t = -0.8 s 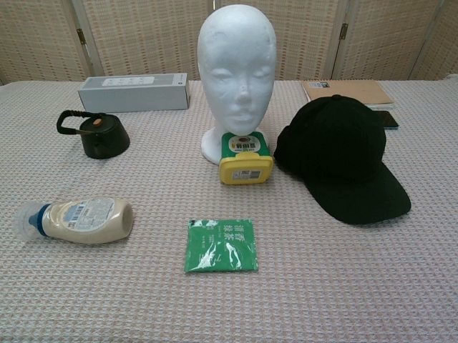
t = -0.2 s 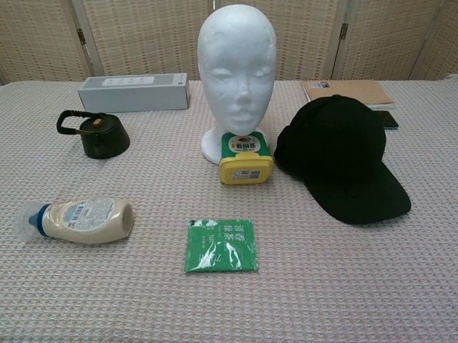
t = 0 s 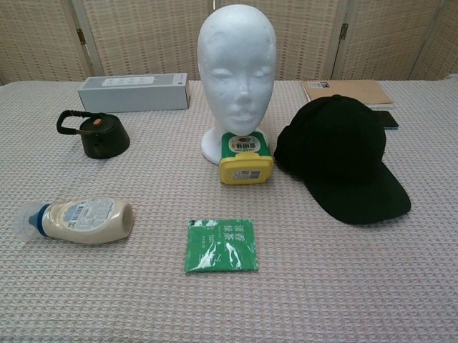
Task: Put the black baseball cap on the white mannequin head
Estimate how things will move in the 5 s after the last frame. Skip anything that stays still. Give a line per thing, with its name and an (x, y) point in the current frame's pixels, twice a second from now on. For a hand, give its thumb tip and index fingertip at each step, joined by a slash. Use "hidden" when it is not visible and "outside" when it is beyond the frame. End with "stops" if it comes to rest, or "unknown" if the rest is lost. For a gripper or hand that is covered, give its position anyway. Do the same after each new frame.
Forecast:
black baseball cap: (341, 157) (341, 157) (341, 157) (341, 157) (341, 157) (340, 157) (337, 154) (340, 139) (368, 94) (376, 6) hidden
five-fingered robot hand: outside (457, 220)/(446, 173) (440, 226)/(409, 178) (412, 232)/(375, 189) (390, 227)/(355, 192) (370, 216)/(348, 184) (366, 206)/(351, 179) (386, 181)/(375, 153) (427, 131)/(419, 102) (436, 39)/(431, 10) (375, 1)/(361, 0)

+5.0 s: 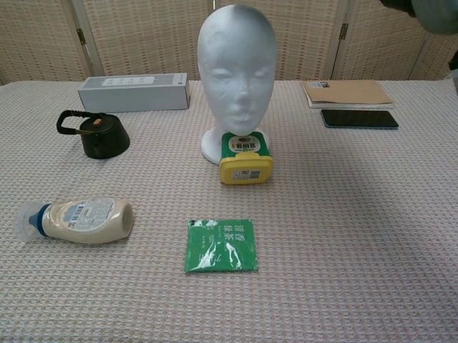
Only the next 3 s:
black baseball cap: hidden (229, 0) (226, 6) (230, 29) (237, 46) (240, 53) (240, 53)
five-fingered robot hand: (383, 1)/(369, 0) (261, 0)/(247, 0) (238, 19)/(225, 3) (240, 51)/(225, 24) (251, 78)/(228, 28) (346, 115)/(317, 29) outside

